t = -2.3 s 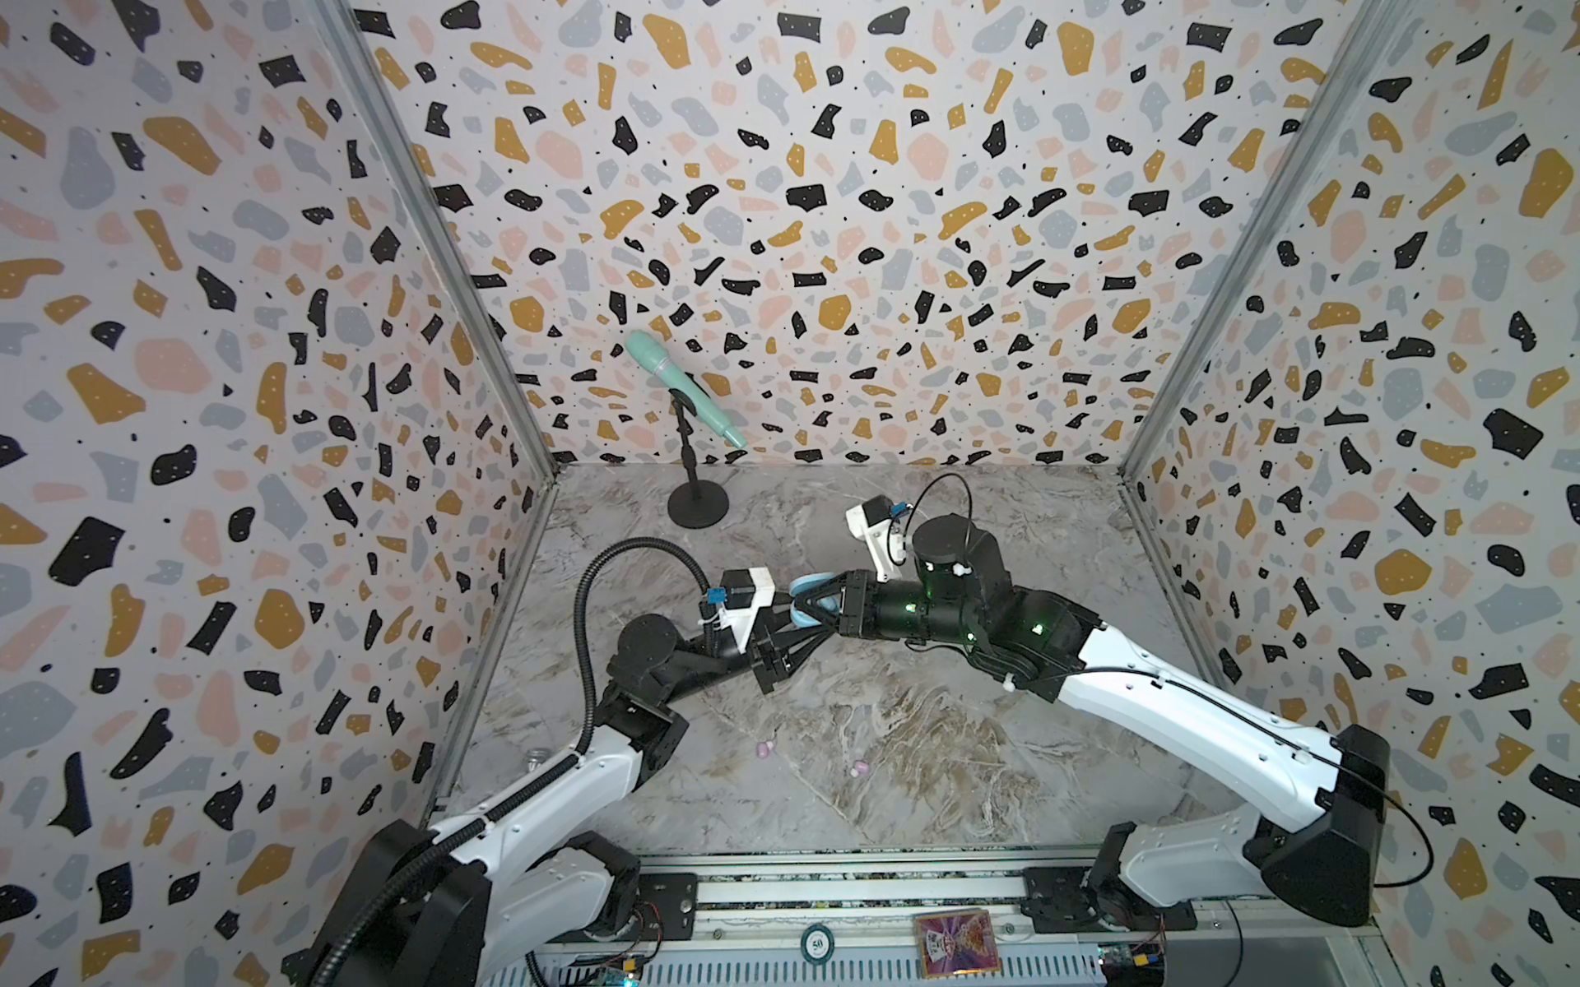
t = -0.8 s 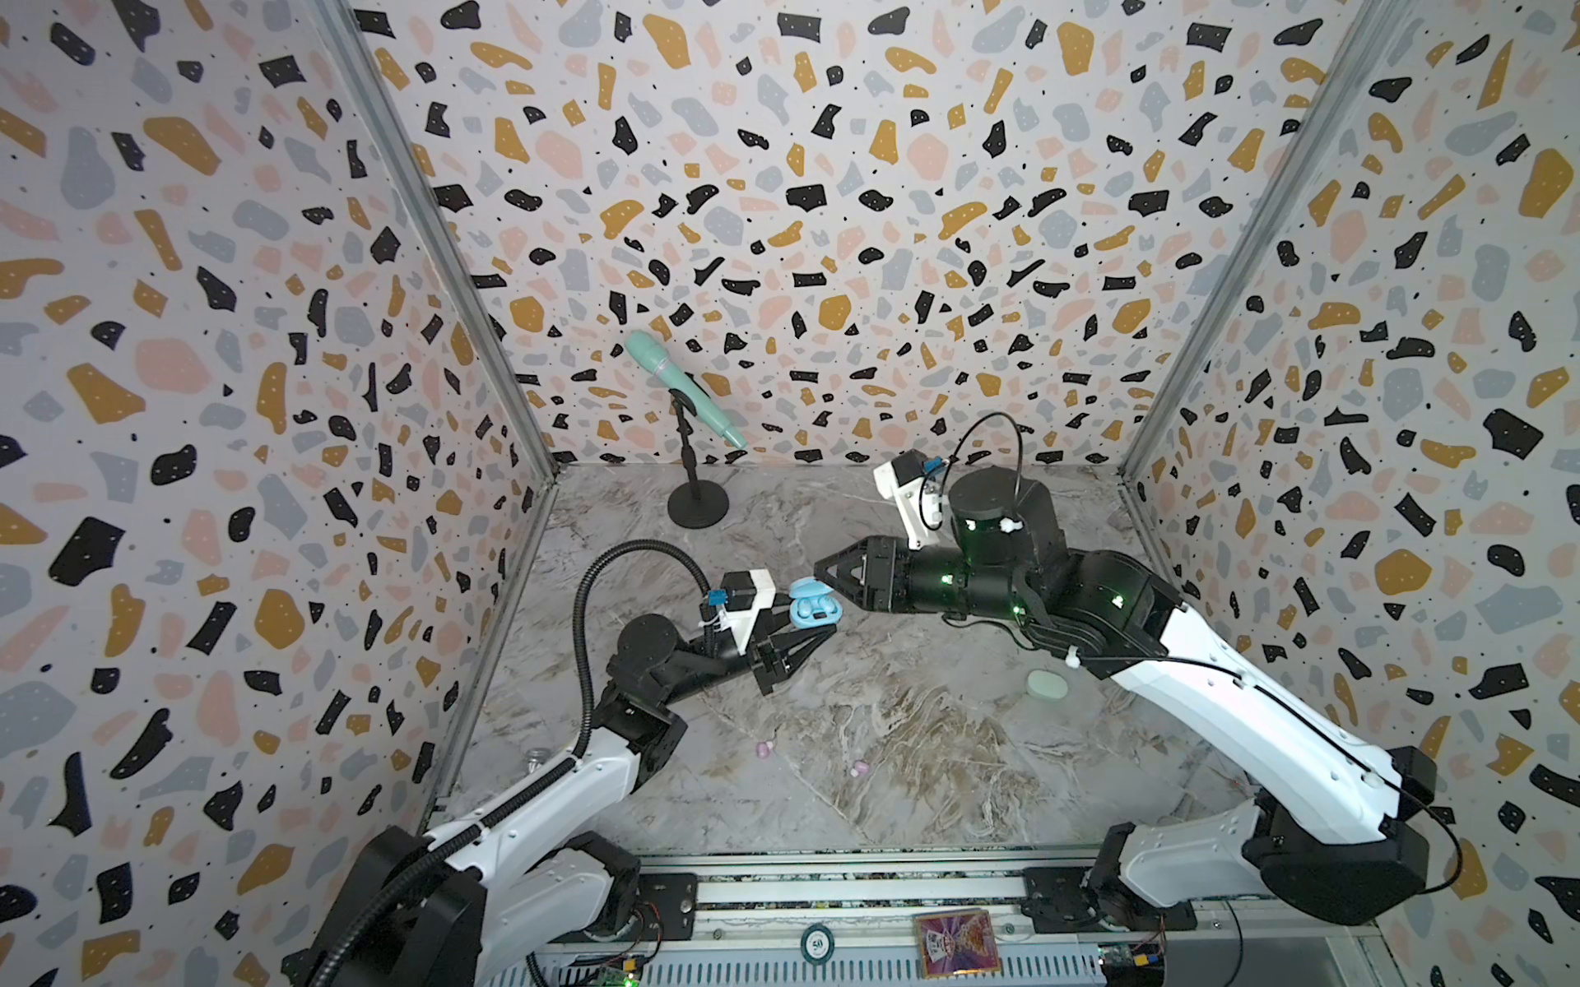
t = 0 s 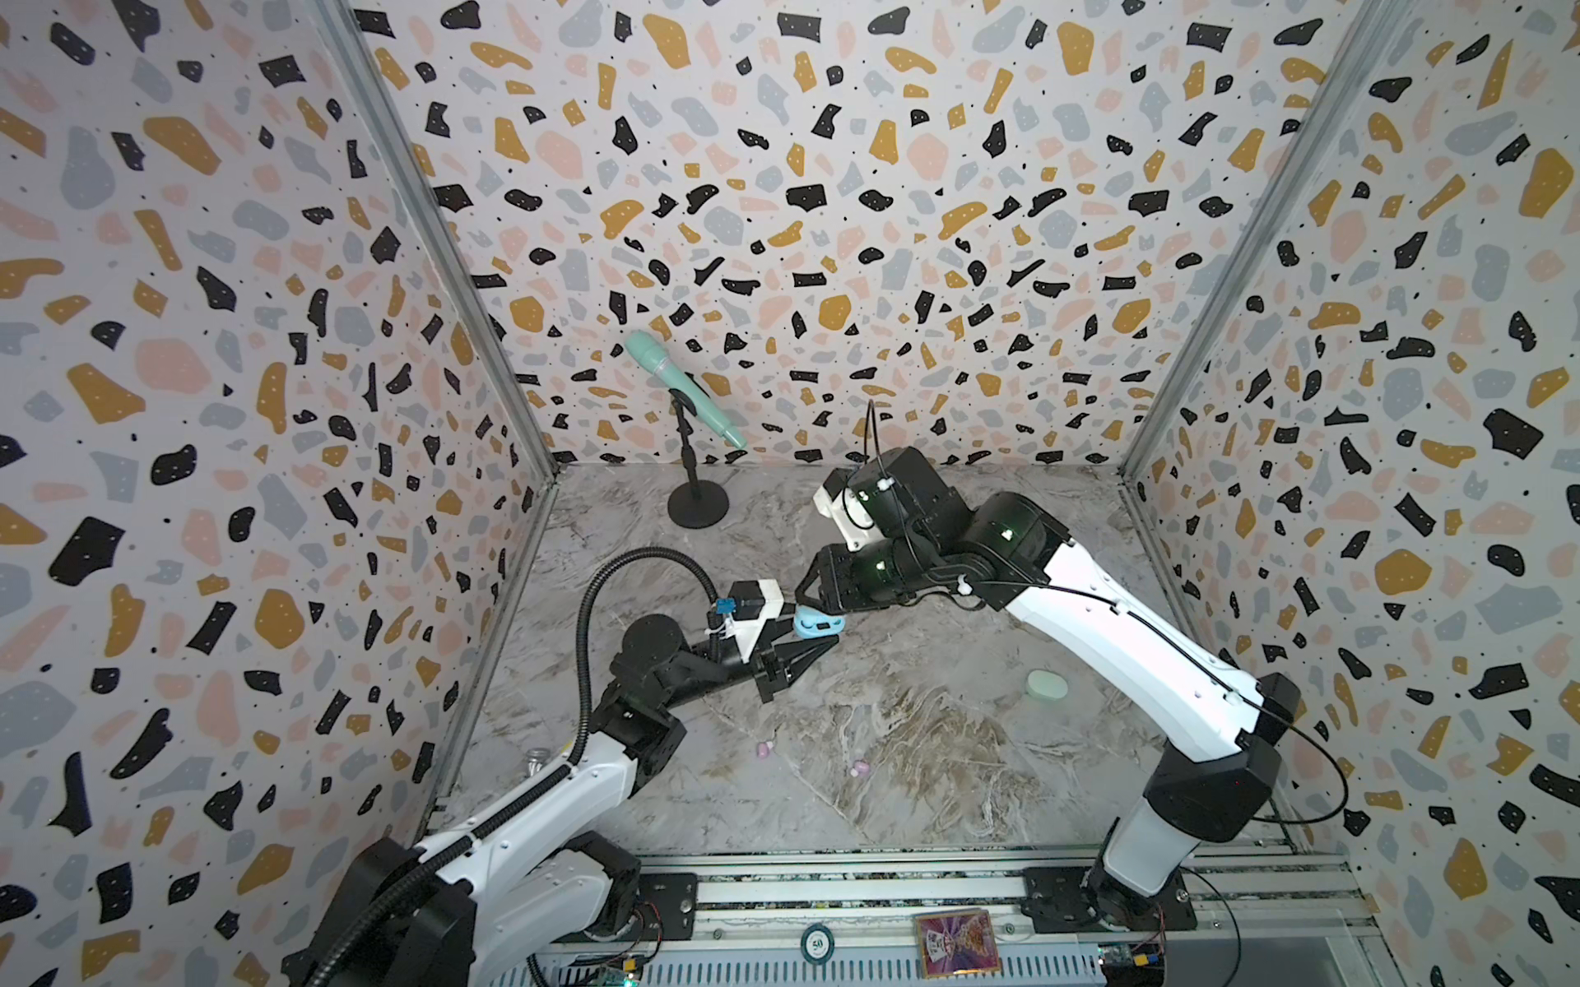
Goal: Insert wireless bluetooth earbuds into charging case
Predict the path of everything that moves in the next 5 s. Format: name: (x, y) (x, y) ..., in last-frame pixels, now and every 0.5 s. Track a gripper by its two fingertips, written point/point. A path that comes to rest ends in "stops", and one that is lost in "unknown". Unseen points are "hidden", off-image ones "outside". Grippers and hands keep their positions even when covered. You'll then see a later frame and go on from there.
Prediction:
blue earbud charging case: (817, 619) (814, 623) hidden hidden hidden hidden hidden (960, 706) stops
left gripper: (839, 637)/(817, 619) (838, 637)/(817, 619) (837, 637)/(816, 619) (837, 638)/(812, 619) (829, 640)/(801, 627) (818, 639)/(790, 633) (810, 632)/(783, 631) (792, 621)/(768, 624) (757, 607)/(737, 617) (744, 613)/(722, 622) (741, 617)/(718, 624)
right gripper: (795, 595)/(810, 609) (798, 607)/(817, 624) (795, 607)/(815, 632) (795, 609)/(815, 637) (870, 638)/(879, 664) (945, 674)/(943, 699) (944, 686)/(944, 716) (905, 665)/(909, 699) (814, 622)/(825, 653) (756, 597)/(774, 627) (736, 597)/(755, 627)

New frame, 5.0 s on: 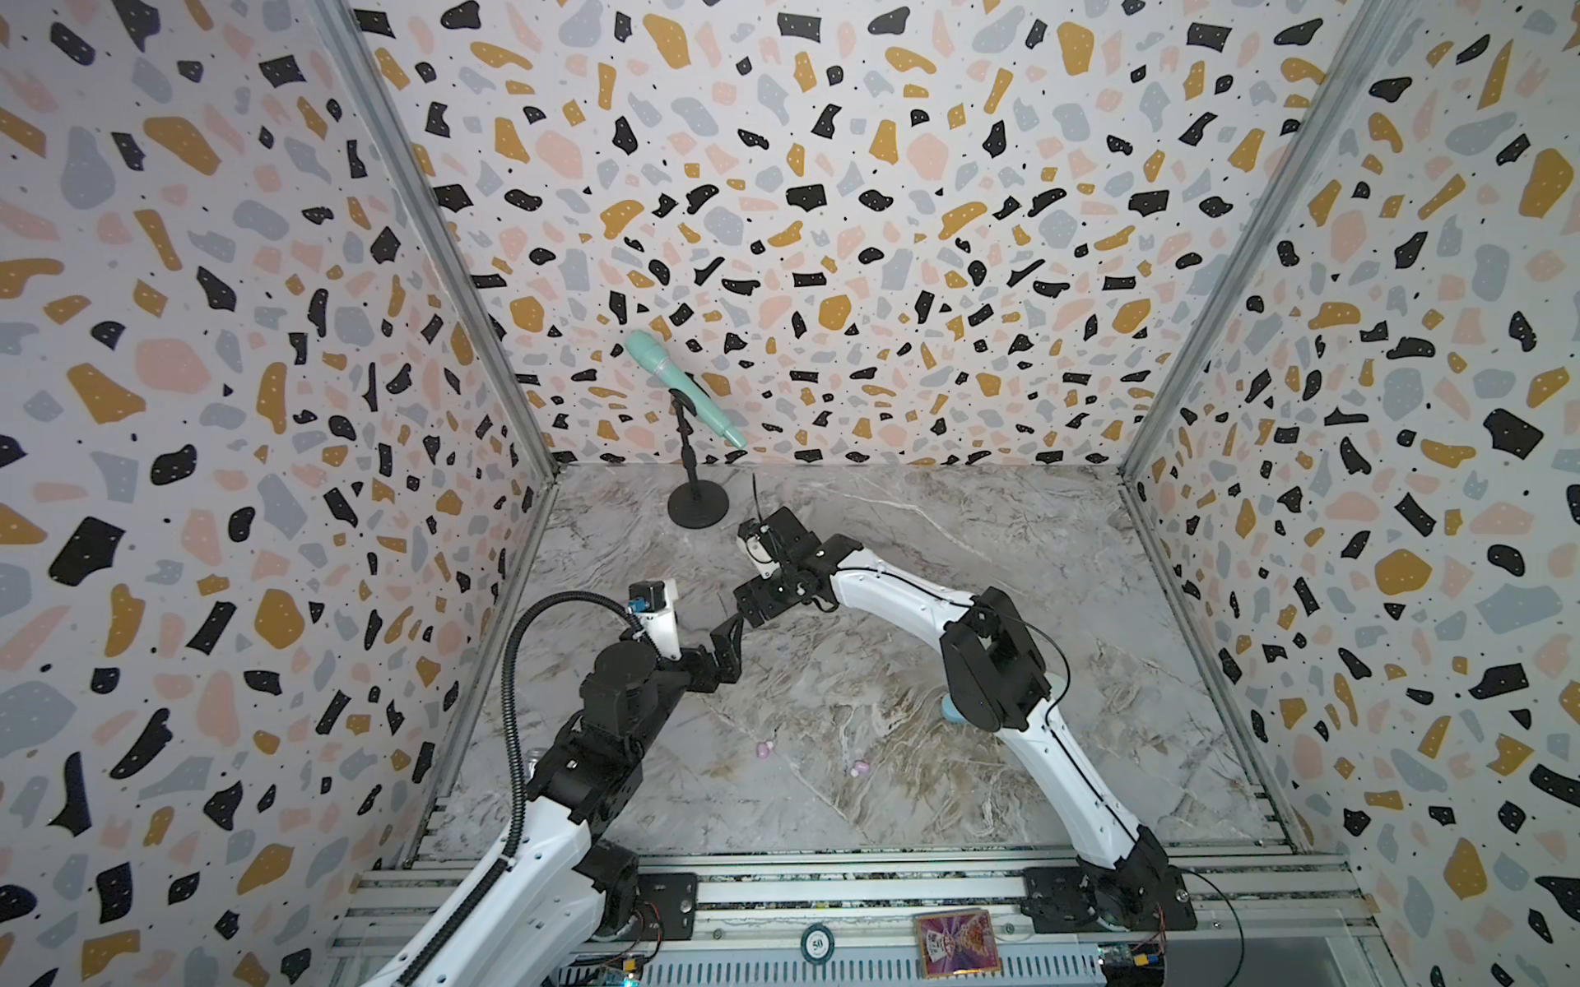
left gripper: (741, 617)/(718, 624) (738, 619)/(716, 627) (738, 619)/(716, 627) (740, 620)/(718, 627) (755, 625)/(733, 632) (797, 643)/(771, 644) (859, 660)/(826, 642) (883, 662)/(851, 636) stops
right gripper: (736, 597)/(755, 627) (733, 600)/(753, 629) (736, 597)/(753, 627) (740, 597)/(756, 626) (778, 598)/(792, 627) (830, 612)/(845, 639) (844, 626)/(861, 651) stops

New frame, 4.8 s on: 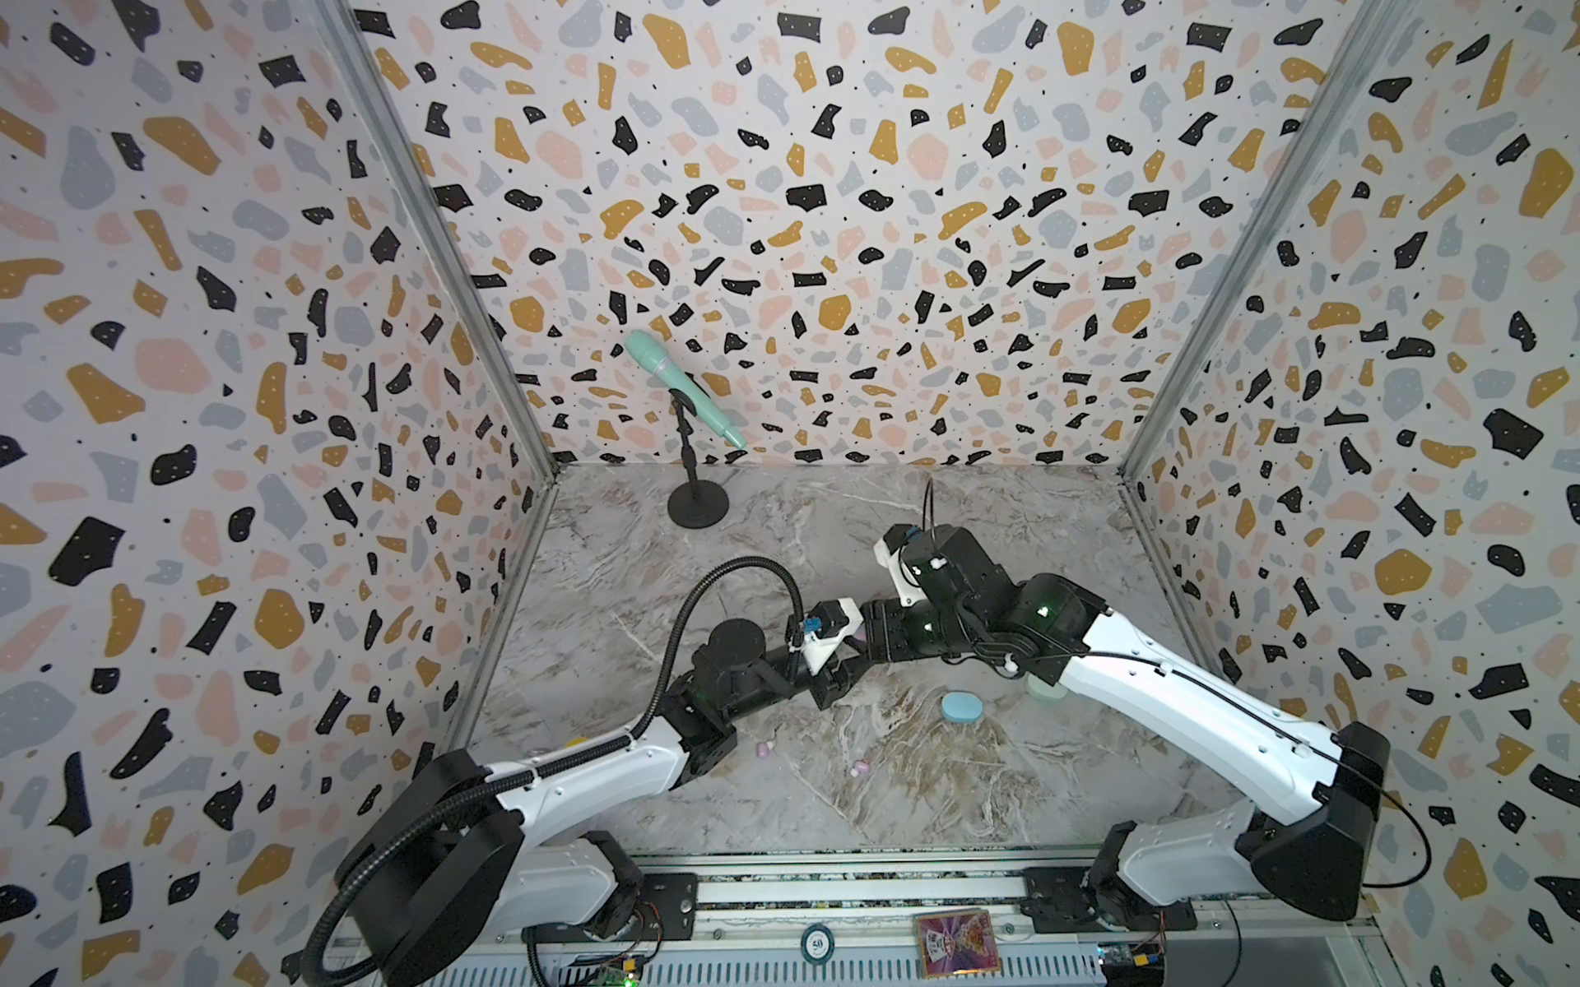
left gripper: (874, 656)/(859, 639) (872, 656)/(859, 639) (881, 680)/(866, 662) (890, 704)/(874, 684) (899, 716)/(881, 696) (899, 716)/(881, 696) (896, 721)/(881, 700) (893, 727)/(881, 704) (893, 721)/(880, 698) (892, 714)/(879, 692) (890, 707)/(876, 685)
right gripper: (849, 627)/(864, 654) (852, 622)/(864, 659) (865, 653)/(874, 681) (879, 683)/(885, 704) (884, 698)/(891, 723) (887, 697)/(895, 719) (894, 686)/(904, 705) (900, 672)/(912, 687) (896, 666)/(906, 680) (891, 660)/(900, 673) (885, 655)/(892, 666)

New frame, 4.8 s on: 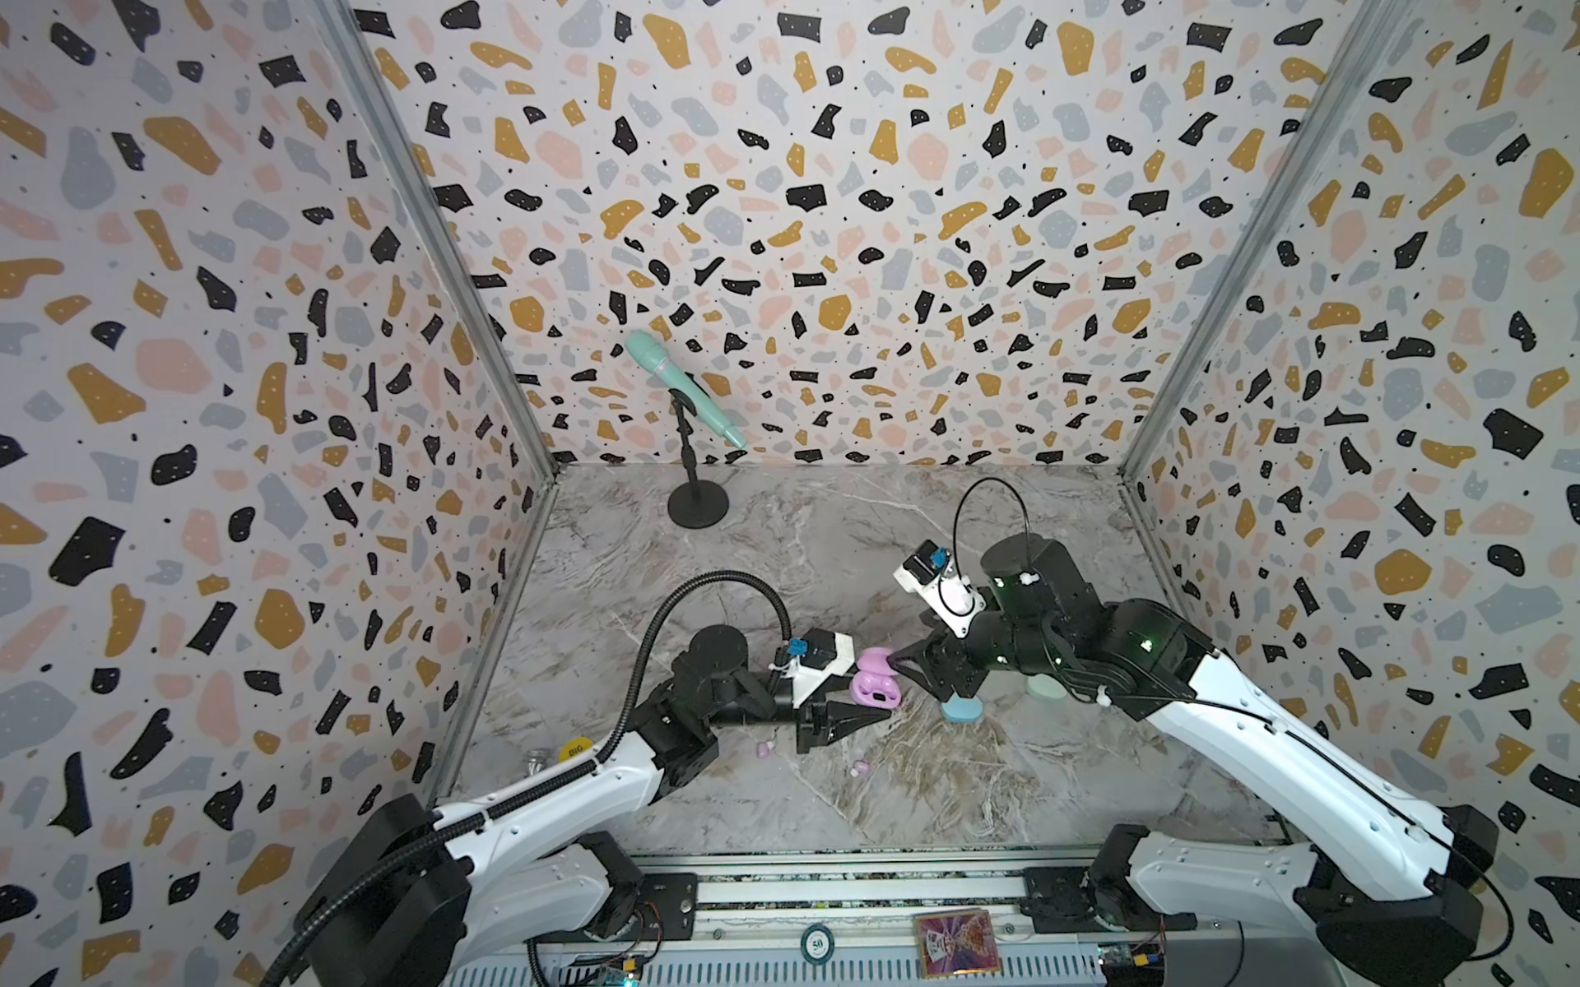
pink earbud charging case: (874, 679) (868, 670) (849, 657) (827, 644) (804, 620) (790, 607) (783, 604) (777, 603) stops
left gripper: (891, 711)/(879, 688) (887, 702)/(871, 680) (869, 681)/(847, 663) (848, 666)/(826, 649) (829, 638)/(804, 625) (815, 624)/(790, 613) (809, 621)/(783, 611) (804, 620)/(777, 610) stops
right gripper: (889, 656)/(896, 669) (878, 652)/(886, 663) (874, 657)/(880, 667) (868, 690)/(875, 700) (863, 758)/(876, 773) (854, 778)/(870, 797) (840, 777)/(858, 792) (826, 774)/(845, 783) (815, 767)/(835, 775) (809, 759)/(829, 768) (806, 753)/(828, 759)

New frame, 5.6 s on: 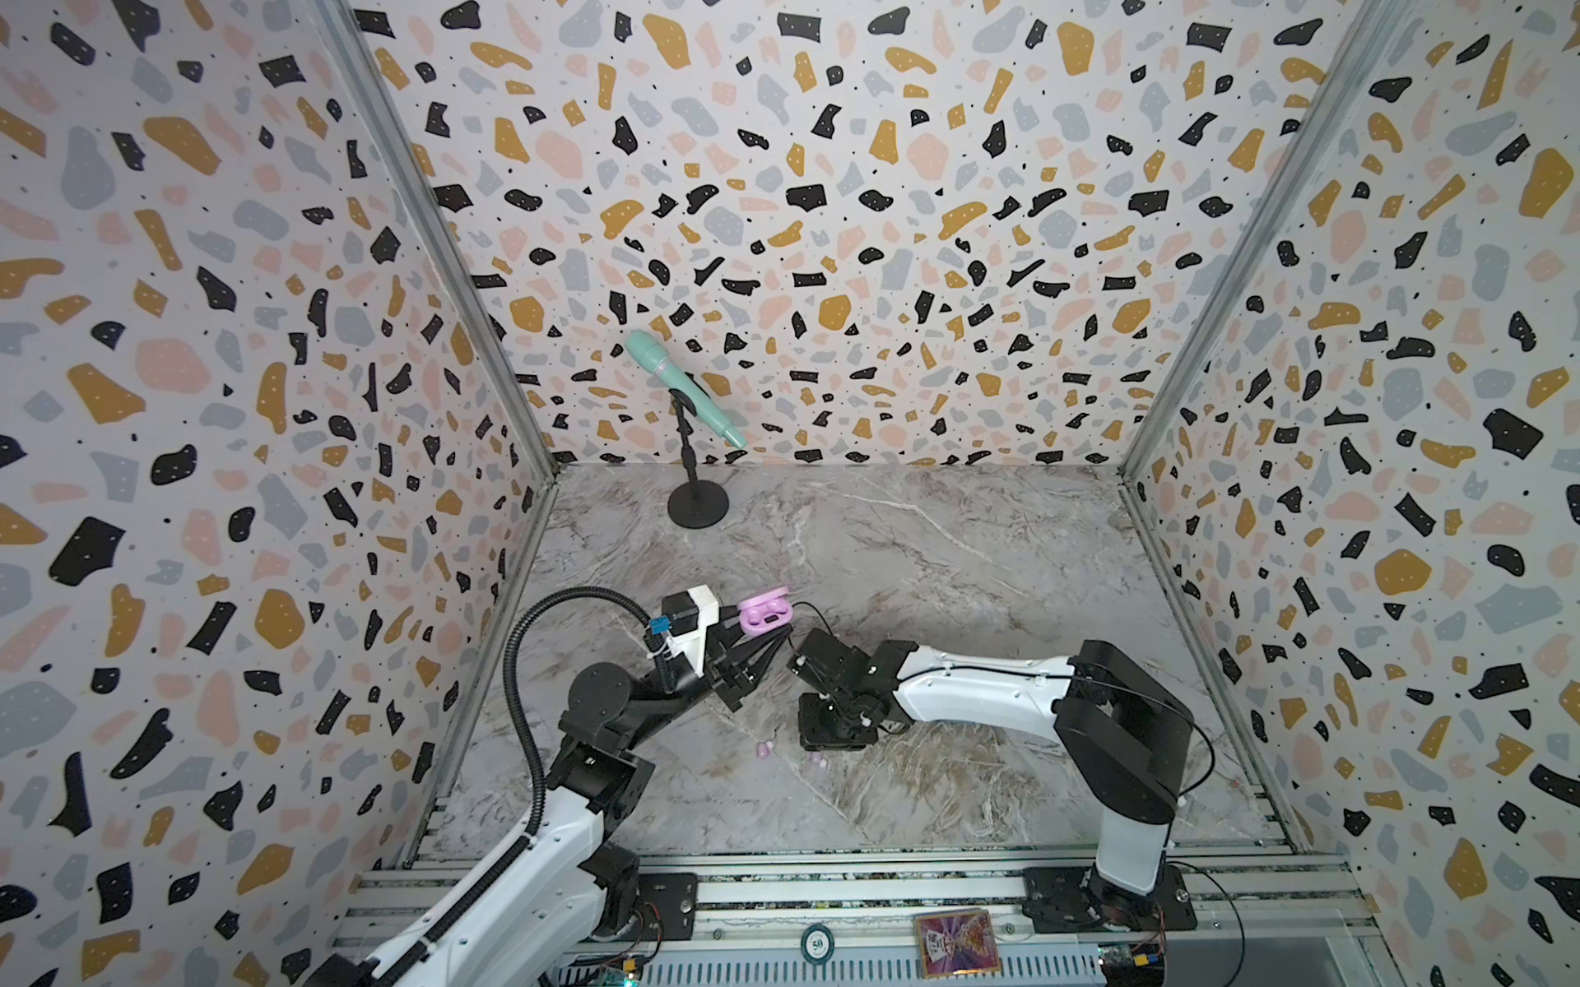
pink earbud charging case: (765, 609) (764, 611) (763, 612) (763, 612) (764, 612) (776, 610) (794, 621) (807, 634) (810, 638) (814, 642) (826, 647)
left gripper: (793, 627)/(765, 617) (791, 628)/(764, 618) (790, 629)/(763, 619) (790, 629)/(763, 619) (792, 629)/(764, 619) (801, 629)/(776, 618) (818, 643)/(794, 630) (828, 656)/(807, 644) (829, 663)/(810, 649) (835, 672)/(814, 656) (847, 681)/(826, 662)
right gripper: (802, 745)/(827, 748) (799, 748)/(822, 754) (797, 751)/(818, 759) (797, 756)/(816, 761) (817, 753)/(829, 759) (840, 704)/(847, 712) (839, 656)/(843, 662) (827, 643)/(830, 649) (819, 634)/(822, 642) (822, 637)/(824, 644) (835, 646)/(837, 653)

